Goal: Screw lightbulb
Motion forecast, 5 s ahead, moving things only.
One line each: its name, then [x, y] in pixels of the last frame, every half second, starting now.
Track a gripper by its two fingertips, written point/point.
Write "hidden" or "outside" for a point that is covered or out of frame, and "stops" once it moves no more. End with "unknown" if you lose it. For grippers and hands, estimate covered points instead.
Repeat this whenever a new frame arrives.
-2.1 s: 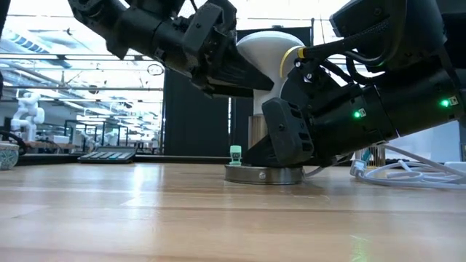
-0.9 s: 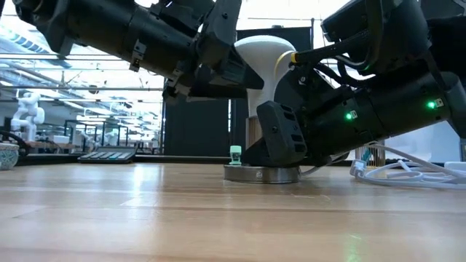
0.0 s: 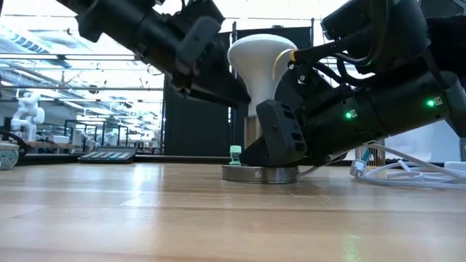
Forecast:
white light bulb: [262, 69] [261, 69] [262, 69] [263, 69] [262, 69] [274, 68] [265, 66] [265, 66] [262, 67] [258, 67] [257, 67]
robot's left gripper: [239, 103]/[249, 98] [253, 101]/[258, 93] [262, 96]/[262, 83] [260, 95]/[263, 85] [254, 93]/[262, 82] [262, 103]/[276, 88] [256, 97]/[274, 79] [237, 56]/[245, 42] [230, 90]/[229, 89] [240, 105]/[232, 98] [250, 87]/[239, 73]

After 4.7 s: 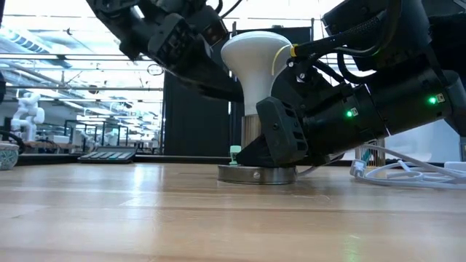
robot's left gripper: [245, 98]/[236, 87] [253, 99]/[242, 86] [265, 91]/[254, 77] [268, 89]/[265, 80] [263, 92]/[269, 82] [254, 94]/[267, 82] [256, 100]/[272, 86] [254, 94]/[271, 79] [255, 90]/[270, 76] [260, 85]/[278, 70] [254, 82]/[271, 70]

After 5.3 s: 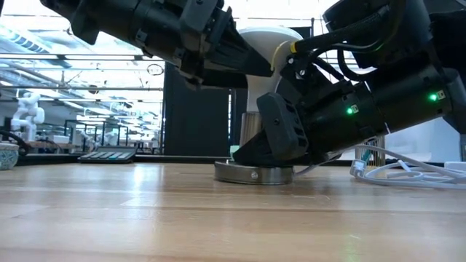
white light bulb: [266, 64] [262, 65] [261, 65] [257, 65] [257, 65] [260, 65] [263, 65] [265, 64] [256, 65] [255, 64] [253, 61]
robot's left gripper: [259, 81]/[272, 67] [264, 100]/[268, 90] [267, 105]/[263, 94] [257, 93]/[253, 83] [255, 91]/[249, 81] [262, 82]/[258, 71] [261, 81]/[261, 71] [259, 88]/[265, 79] [242, 82]/[249, 76] [209, 72]/[214, 64] [154, 70]/[161, 61]
robot's right gripper: [240, 160]/[255, 160] [239, 161]/[254, 161] [239, 162]/[254, 162] [239, 162]/[254, 163] [239, 162]/[254, 163] [239, 162]/[254, 162] [239, 161]/[254, 162] [239, 161]/[254, 161] [238, 162]/[252, 162] [235, 152]/[253, 155] [232, 106]/[251, 116]

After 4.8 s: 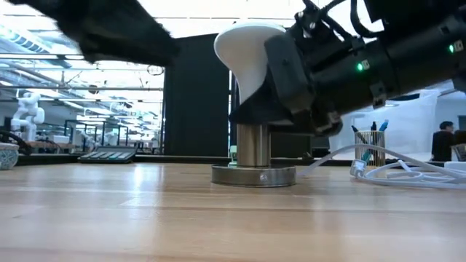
white light bulb: [253, 61] [253, 61] [252, 60] [249, 46] [244, 33] [239, 27] [238, 24] [238, 20] [239, 20] [230, 20] [219, 15]
round metal lamp socket base: [253, 156] [253, 156] [256, 156] [250, 141] [241, 130] [236, 125] [239, 125] [241, 125] [238, 119] [233, 114] [224, 115]
robot's left gripper: [175, 59]/[182, 48] [150, 93]/[157, 86] [151, 93]/[158, 86] [155, 99]/[162, 92] [185, 113]/[201, 106] [224, 107]/[246, 97] [240, 114]/[260, 110] [252, 115]/[262, 117] [248, 110]/[263, 104] [238, 107]/[255, 98] [238, 107]/[255, 98]
robot's right gripper: [234, 121]/[253, 128] [230, 89]/[250, 101] [234, 88]/[245, 93] [229, 84]/[240, 90] [222, 56]/[232, 65] [218, 56]/[228, 66] [216, 53]/[226, 63] [216, 51]/[226, 62] [217, 50]/[227, 61] [209, 46]/[220, 55] [204, 44]/[216, 53]

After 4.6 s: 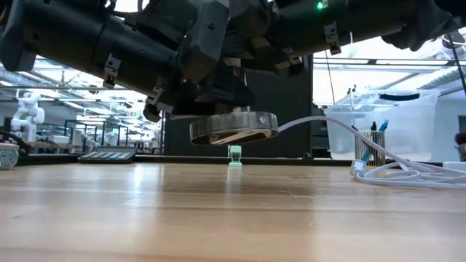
white light bulb: [227, 20] [218, 14] [208, 8] [216, 5] [228, 3] [244, 2] [253, 1] hidden hidden hidden hidden
round metal lamp socket base: [232, 113] [222, 116] [212, 119] [218, 119] [229, 117] [239, 107] [248, 80] [259, 41] [256, 30] [260, 32] [275, 57]
white power cord with plug: [400, 166] [400, 167] [400, 167] [406, 168] [412, 169] [414, 168] [415, 167] [418, 164] [423, 161] [426, 163] [426, 167]
robot's left gripper: [237, 107]/[254, 97] [238, 107]/[254, 100] [235, 102]/[244, 97] [243, 102]/[240, 98] [252, 109]/[247, 105] [255, 105]/[251, 99] [262, 84]/[259, 68] [283, 35]/outside [285, 2]/outside [288, 2]/outside [274, 75]/[266, 41]
robot's right gripper: [206, 47]/[218, 56] [201, 43]/[212, 52] [182, 13]/[189, 30] outside outside outside outside outside outside outside outside

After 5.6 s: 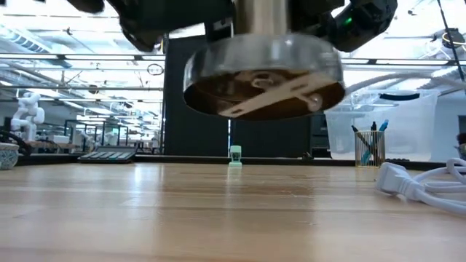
white light bulb: hidden hidden hidden [219, 2] [219, 3] [229, 2] hidden hidden hidden [213, 5] [204, 11]
round metal lamp socket base: [264, 57] [244, 63] [231, 70] [217, 77] [222, 81] [232, 77] [245, 69] [241, 75] [233, 85] [224, 94] [221, 104]
white power cord with plug: [424, 168] [420, 167] [417, 166] [413, 165] [413, 164] [413, 163] [411, 159] [410, 160] [410, 162] [409, 165] [390, 196]
robot's left gripper: [230, 7]/outside [211, 50]/[221, 4] [220, 62]/[239, 29] [212, 71]/[240, 48] [222, 79]/[248, 68] [226, 69]/[246, 64] [249, 68]/[254, 54] [263, 58]/[236, 34] [261, 72]/[232, 48] [238, 102]/[230, 92] [226, 106]/[231, 101]
robot's right gripper: outside outside outside outside outside outside outside outside outside outside/[196, 4] [197, 22]/[186, 32]

